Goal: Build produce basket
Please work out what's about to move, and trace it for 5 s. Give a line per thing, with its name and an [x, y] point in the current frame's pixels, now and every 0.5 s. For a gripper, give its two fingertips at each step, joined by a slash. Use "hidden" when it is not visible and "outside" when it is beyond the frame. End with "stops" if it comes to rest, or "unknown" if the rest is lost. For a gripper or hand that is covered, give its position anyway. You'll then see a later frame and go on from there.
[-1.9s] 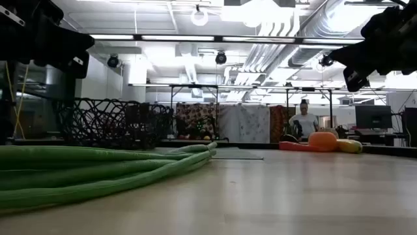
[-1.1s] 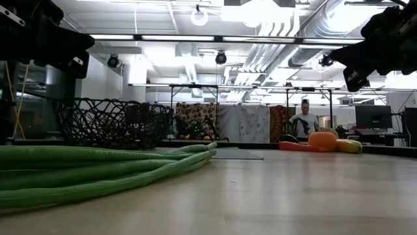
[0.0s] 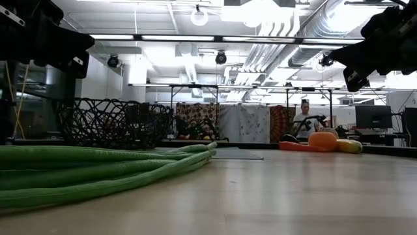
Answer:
robot's left gripper: [92, 41]/[92, 41] [92, 41]/[92, 41] [92, 41]/[92, 41] [92, 41]/[92, 41] [92, 41]/[92, 41] [92, 41]/[92, 41] [92, 41]/[92, 41] [95, 14]/[95, 13] outside outside outside

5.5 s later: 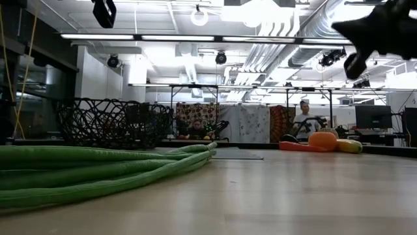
robot's right gripper: [329, 27]/[329, 27] outside outside outside outside outside/[282, 1] outside/[335, 8] outside outside outside outside

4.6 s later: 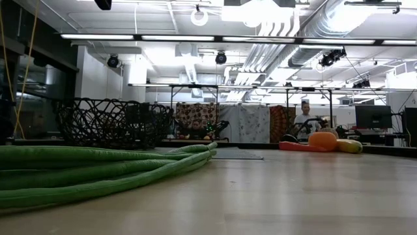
red-orange mango: hidden hidden [408, 77] [249, 22] [222, 14] [218, 5] [216, 1] [217, 0] [217, 0] [217, 0] hidden
robot's left gripper: outside outside outside outside [152, 4]/outside [175, 13]/outside [215, 5]/outside outside stops
robot's right gripper: outside outside outside/[404, 89] [232, 6]/[236, 25] outside/[216, 15] outside outside outside outside outside outside

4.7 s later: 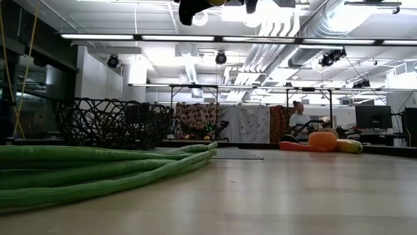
red-orange mango: [217, 0] hidden hidden hidden hidden [128, 27] [130, 75] [130, 98] [130, 121] [131, 129] [132, 132]
robot's left gripper: outside outside outside outside outside [135, 40]/[143, 34] [125, 96]/[135, 96] [121, 120]/[131, 122] [118, 134]/[128, 136] [118, 136]/[130, 140] [122, 119]/[137, 122]
robot's right gripper: outside outside outside/[269, 2] outside outside outside outside outside/[272, 3] stops

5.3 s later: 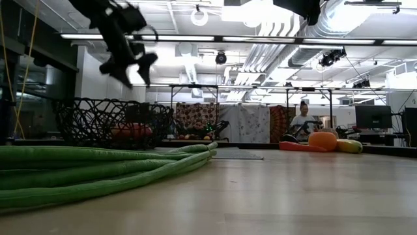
yellow banana: [346, 146] [346, 146] [346, 146] [346, 146] [346, 146] [346, 146] [346, 146] [346, 146] [344, 142] [313, 94] [282, 45]
robot's left gripper: [134, 87]/[150, 85] [160, 13]/outside outside outside outside outside outside outside outside outside outside
robot's right gripper: outside/[272, 4] outside/[272, 4] outside outside [285, 35]/[302, 49] [344, 118]/[374, 115] [342, 144]/[371, 141] [344, 153]/[363, 150] [351, 152]/[361, 151] [347, 120]/[357, 117] [290, 56]/[297, 60]

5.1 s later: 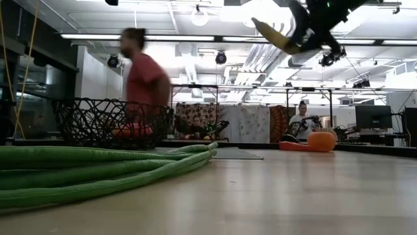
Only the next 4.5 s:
yellow banana: [278, 39] [251, 5] [249, 1] [231, 1] [229, 2] [228, 3] [228, 3] [228, 3] [215, 4] [162, 3]
robot's right gripper: [282, 49]/[288, 54] [244, 4]/[247, 14] outside/[242, 8] outside/[224, 7] outside/[225, 10] [224, 1]/[226, 14] [224, 1]/[226, 14] outside/[226, 14] outside/[231, 19] outside/[266, 7]

